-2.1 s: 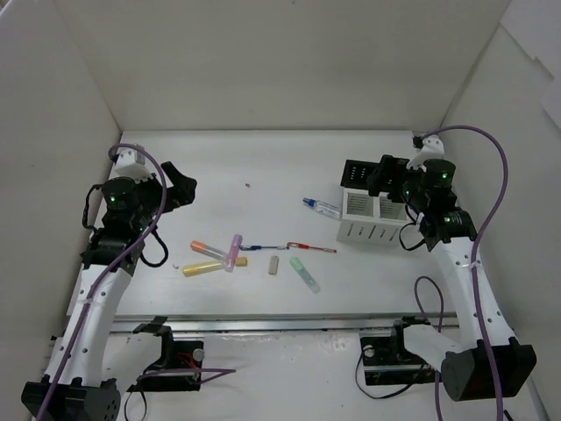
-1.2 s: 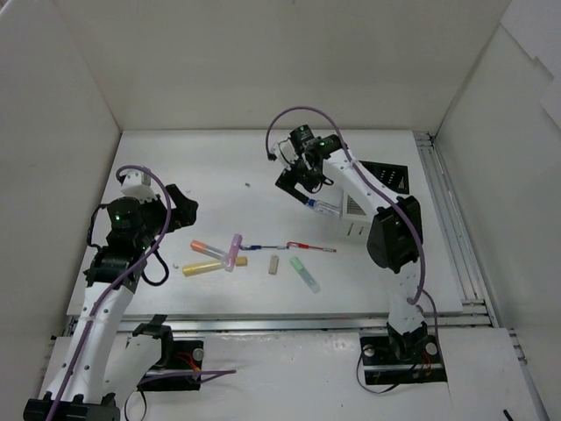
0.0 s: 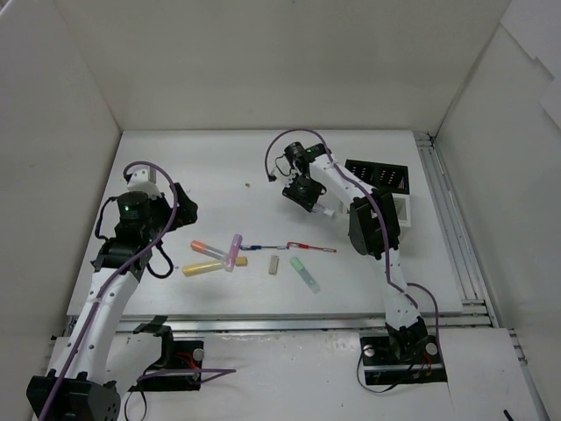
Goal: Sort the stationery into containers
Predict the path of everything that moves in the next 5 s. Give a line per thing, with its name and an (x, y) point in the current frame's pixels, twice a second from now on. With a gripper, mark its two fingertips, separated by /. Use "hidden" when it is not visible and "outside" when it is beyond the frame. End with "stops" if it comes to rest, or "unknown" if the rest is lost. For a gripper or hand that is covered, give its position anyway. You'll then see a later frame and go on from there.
clear bottle with blue cap: (317, 208) (310, 176) (343, 151) hidden hidden hidden (353, 171) stops
green highlighter: (304, 275) (304, 275) (304, 275) (304, 275) (304, 275) (304, 275) (304, 275) (307, 263) (313, 237) hidden hidden
robot's left gripper: (166, 213)/(195, 205) (162, 212)/(192, 204) (164, 212)/(194, 204) (171, 213)/(200, 205) (186, 220)/(212, 214) (197, 227)/(224, 222) (206, 235)/(235, 235) (202, 234)/(232, 234) (204, 234)/(234, 234) (209, 226)/(238, 227) (210, 224)/(239, 224)
robot's right gripper: (309, 210)/(312, 205) (291, 172)/(296, 167) (356, 141)/(363, 142) (362, 154)/(369, 155) (351, 157)/(376, 160) (298, 211)/(327, 200) (285, 275)/(308, 260) (293, 270)/(298, 268) (330, 202)/(335, 201) (397, 172)/(402, 173) (402, 153)/(407, 155)

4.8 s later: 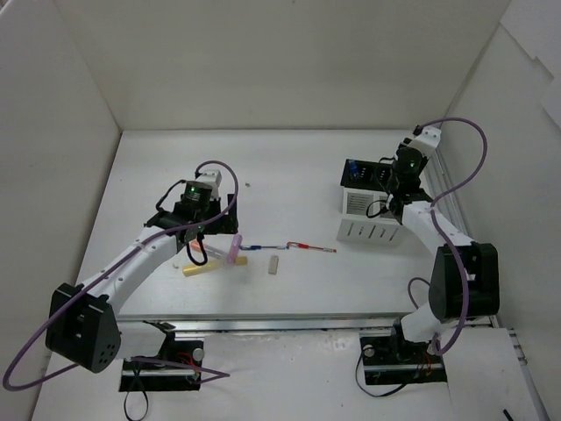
purple highlighter: (233, 253) (233, 253) (233, 253) (233, 253) (234, 249) (245, 231) (257, 222) hidden (303, 191) hidden hidden
robot's left gripper: (208, 223)/(237, 224) (214, 226)/(242, 227) (222, 232)/(244, 234) (225, 251)/(241, 254) (233, 252)/(236, 253) (236, 233)/(240, 235) (256, 223)/(260, 226) (263, 222)/(267, 224) (246, 211)/(272, 225) (185, 222)/(214, 213) (182, 234)/(209, 221)
robot's right gripper: (408, 154)/(412, 156) (391, 160)/(402, 165) (390, 150)/(420, 163) (395, 162)/(425, 176) (392, 169)/(423, 183) (342, 179)/(370, 181) (274, 211)/(291, 207) (264, 210)/(269, 210) (284, 190)/(287, 190) (391, 156)/(395, 157) (398, 157)/(402, 158)

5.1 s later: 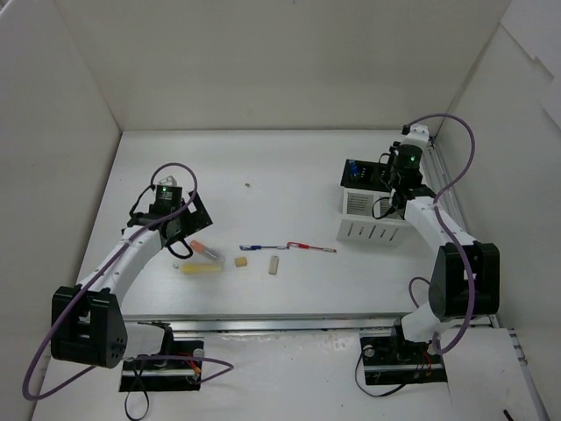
orange highlighter: (208, 252) (208, 252) (208, 252) (208, 247) (214, 234) (259, 216) (269, 221) (272, 222) (295, 204) (341, 172) (396, 173)
robot's left gripper: (183, 236)/(210, 222) (184, 239)/(210, 224) (187, 251)/(209, 232) (198, 249)/(207, 241) (211, 229)/(215, 227) (263, 200)/(266, 202) (277, 213)/(279, 216) (278, 213)/(280, 216) (274, 205)/(284, 217) (239, 201)/(266, 218) (185, 243)/(214, 235)
robot's right gripper: (396, 161)/(400, 162) (380, 164)/(407, 172) (396, 159)/(428, 170) (393, 171)/(424, 183) (385, 175)/(417, 184) (323, 191)/(347, 184) (284, 205)/(300, 199) (275, 207)/(279, 205) (276, 201)/(278, 201) (344, 161)/(348, 161) (402, 157)/(406, 158)

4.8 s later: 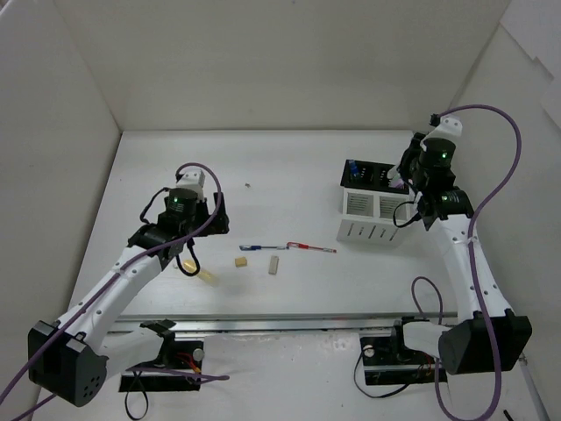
orange highlighter: (399, 168) (394, 178) (388, 181) (385, 183) (385, 183) (385, 183) (385, 183) (385, 183) hidden (385, 183) (384, 183)
yellow highlighter: (201, 273) (201, 273) (201, 273) (205, 266) (223, 243) (258, 220) (268, 223) hidden (369, 166) (386, 170) (394, 177)
robot's left gripper: (198, 220)/(229, 219) (182, 245)/(210, 233) (183, 263)/(209, 246) (194, 271)/(202, 264) (223, 239)/(227, 238) (265, 213)/(267, 216) (272, 217)/(274, 220) (272, 209)/(275, 212) (250, 201)/(274, 221) (222, 217)/(251, 227) (222, 219)/(251, 228)
robot's right gripper: (405, 155)/(409, 156) (398, 164)/(404, 165) (391, 156)/(421, 165) (393, 164)/(425, 176) (365, 172)/(394, 176) (285, 215)/(303, 207) (269, 207)/(285, 204) (267, 205)/(270, 204) (319, 175)/(322, 175) (403, 155)/(407, 156) (396, 161)/(400, 161)

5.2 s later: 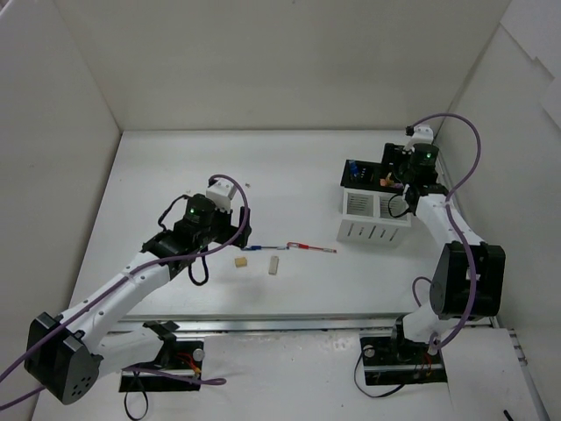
red pen: (311, 247) (311, 247) (311, 247) (311, 247) (310, 247) (323, 204) (359, 184) (360, 182) hidden hidden (362, 214)
robot's left gripper: (221, 219)/(250, 228) (208, 221)/(237, 223) (203, 238)/(232, 236) (201, 237)/(230, 235) (197, 236)/(226, 234) (196, 234)/(225, 231) (202, 235)/(230, 232) (207, 236)/(234, 232) (210, 234)/(238, 230) (221, 236)/(248, 228) (246, 247)/(271, 231)
robot's right gripper: (383, 164)/(406, 166) (340, 173)/(367, 158) (295, 242)/(307, 217) (297, 254)/(306, 236) (300, 247)/(300, 246) (312, 190)/(313, 190) (353, 184)/(354, 183) (357, 174)/(358, 174) (356, 172)/(357, 172) (353, 185)/(385, 184) (363, 179)/(397, 180)

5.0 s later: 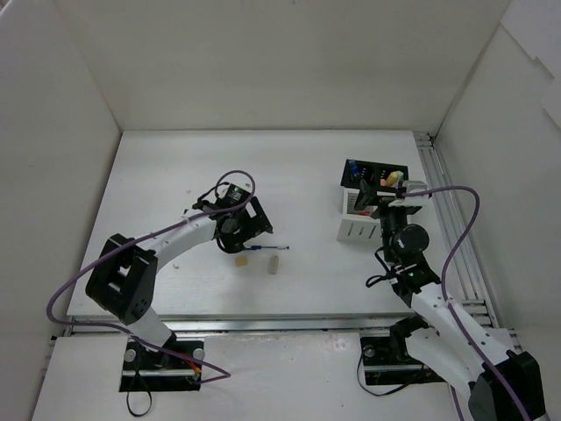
blue pen: (264, 247) (264, 247) (265, 246) (269, 241) (276, 227) (296, 194) (348, 176) (366, 183) (362, 193) (361, 205) (361, 205)
robot's left gripper: (246, 247)/(271, 231) (244, 255)/(266, 236) (253, 247)/(266, 236) (260, 238)/(265, 234) (269, 225)/(269, 225) (294, 184)/(294, 184) (354, 167)/(354, 167) (373, 177)/(373, 178) (369, 186)/(370, 189) (349, 176)/(366, 198) (216, 208)/(244, 203)
robot's right gripper: (363, 179)/(397, 180) (367, 182)/(401, 184) (369, 183)/(402, 185) (373, 183)/(407, 186) (378, 183)/(413, 187) (378, 189)/(412, 192) (426, 200)/(453, 220) (433, 208)/(460, 230) (430, 208)/(458, 229) (404, 202)/(437, 216) (302, 219)/(333, 213)

